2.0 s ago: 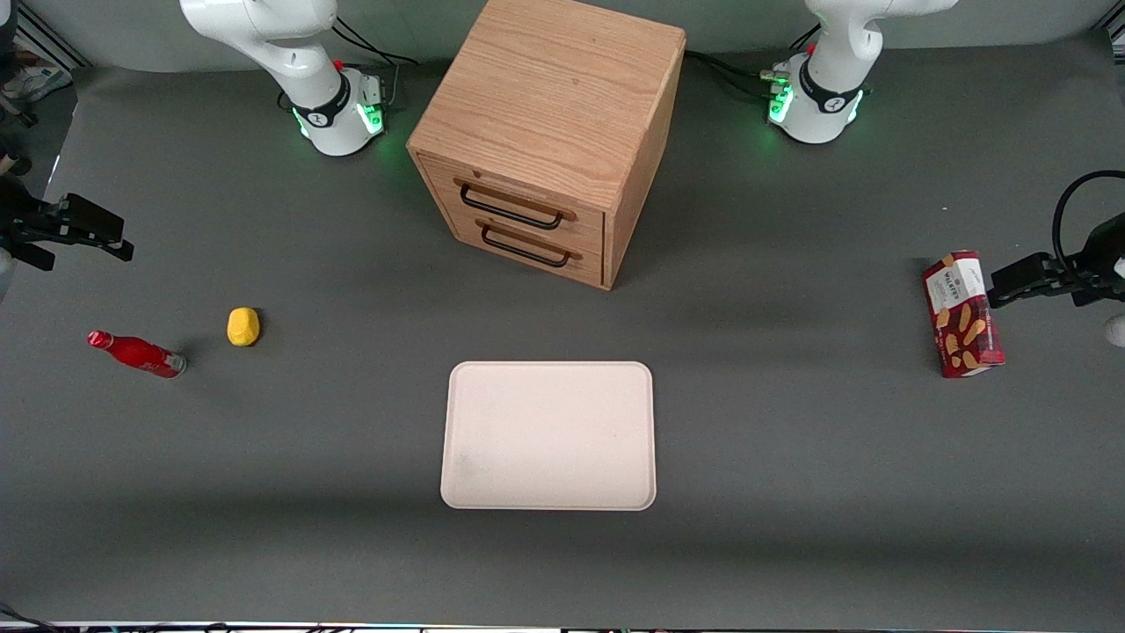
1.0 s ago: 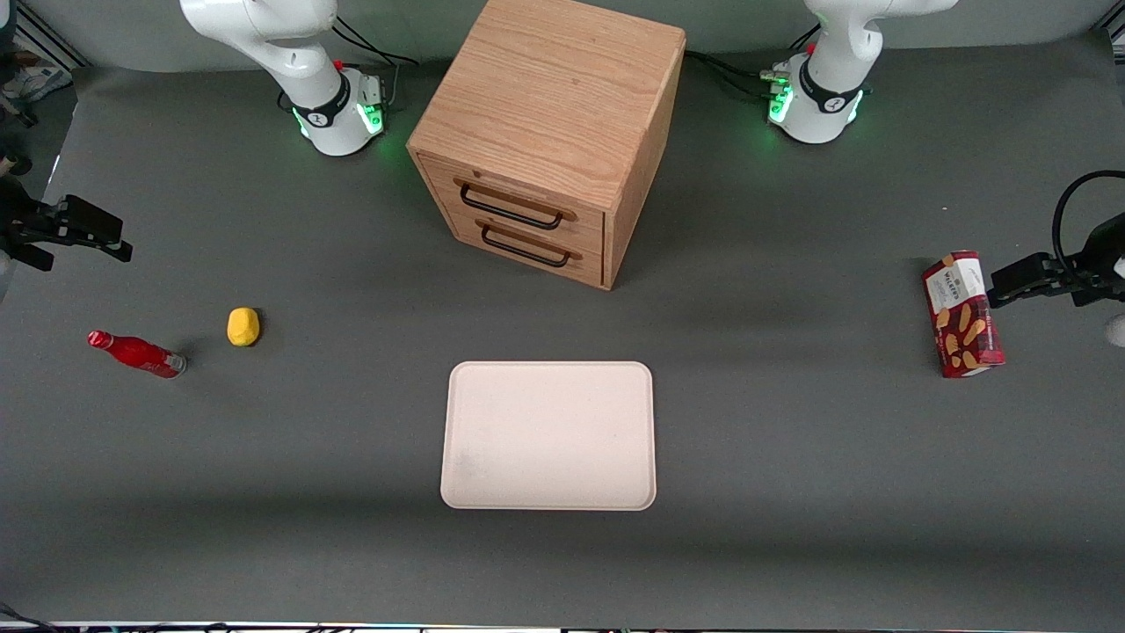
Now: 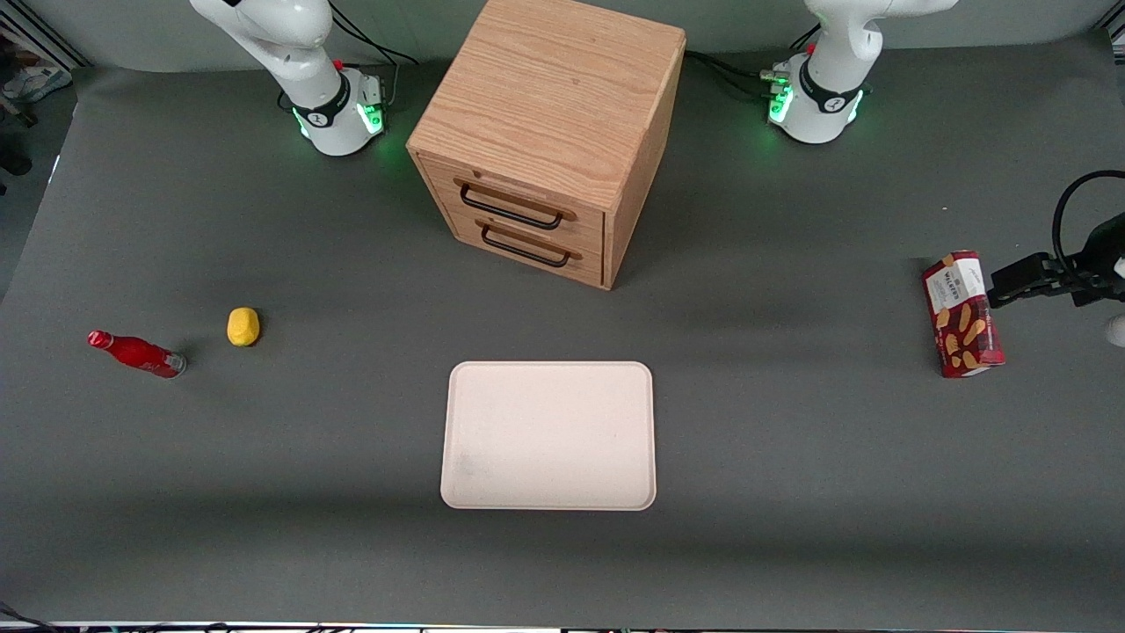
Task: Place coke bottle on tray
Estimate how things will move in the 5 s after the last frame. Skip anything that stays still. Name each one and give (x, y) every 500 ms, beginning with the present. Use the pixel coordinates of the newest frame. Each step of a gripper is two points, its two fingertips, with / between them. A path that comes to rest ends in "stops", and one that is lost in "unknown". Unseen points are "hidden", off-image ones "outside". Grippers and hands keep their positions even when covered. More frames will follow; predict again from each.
red coke bottle: (141, 355) (141, 355) (141, 355) (141, 355) (141, 355) (141, 355) (141, 355) (141, 355) (132, 356) (95, 346) (33, 305)
gripper: outside outside outside/(28, 328) (31, 350)/(86, 340) (67, 350)/(118, 342) (74, 350)/(124, 341) (78, 350)/(127, 340) (97, 350)/(119, 345) (98, 351)/(114, 347) (45, 348)/(63, 343) outside

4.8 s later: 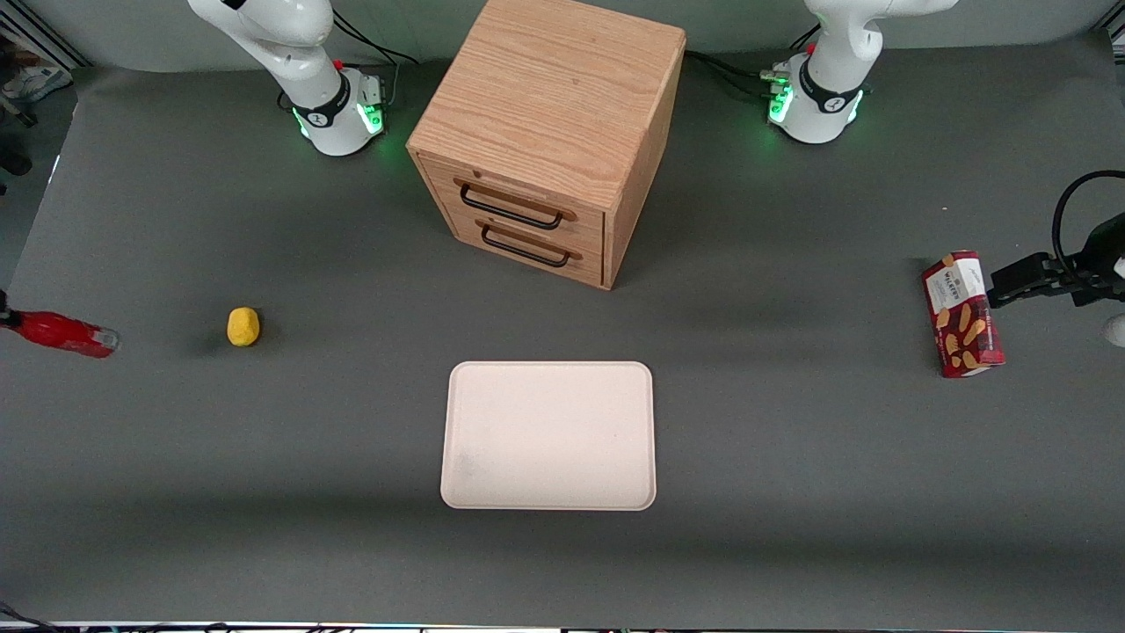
red coke bottle: (63, 332) (2, 278) (31, 275) (118, 275) (268, 273) (376, 293) (426, 346) (446, 394) (459, 432) stops
gripper: (1, 329)/(21, 323) outside outside (44, 269)/(72, 262) (226, 253)/(252, 249) (350, 261)/(374, 261) (394, 336)/(416, 337) (417, 395)/(436, 396) (430, 427)/(448, 429) (436, 436)/(454, 438) (430, 435)/(460, 439)

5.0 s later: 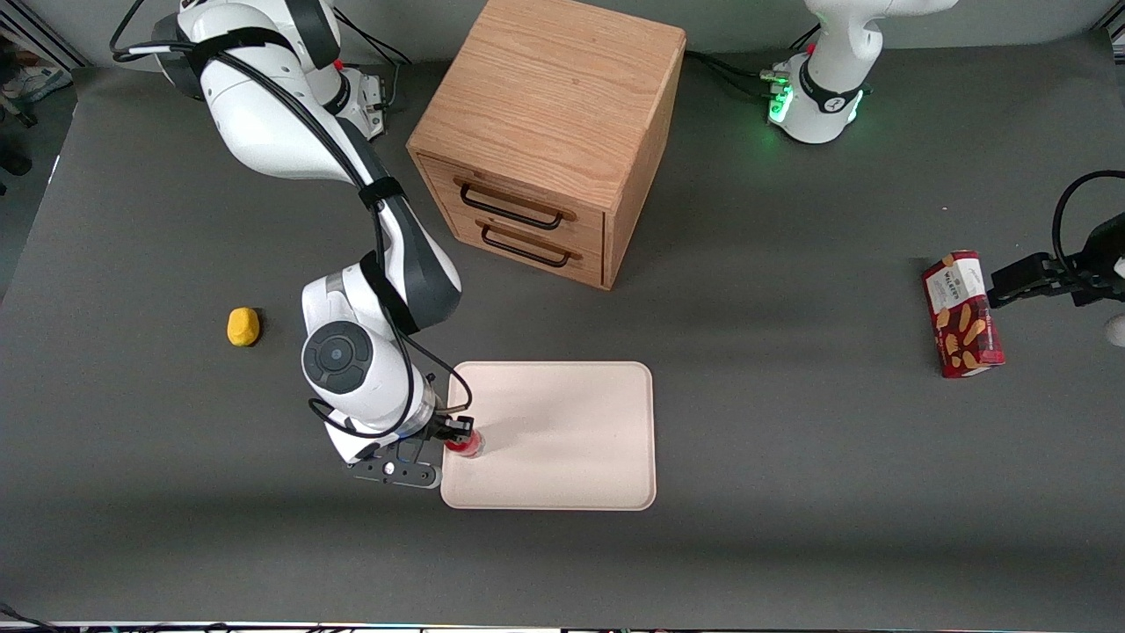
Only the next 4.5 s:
gripper: (431, 435)/(459, 439) (416, 432)/(470, 439) (383, 386)/(442, 394) (301, 296)/(370, 305) (230, 240)/(302, 247) (100, 234)/(171, 230) (60, 227)/(128, 223) (88, 260)/(152, 257) (90, 281)/(154, 278) (86, 279)/(150, 276)

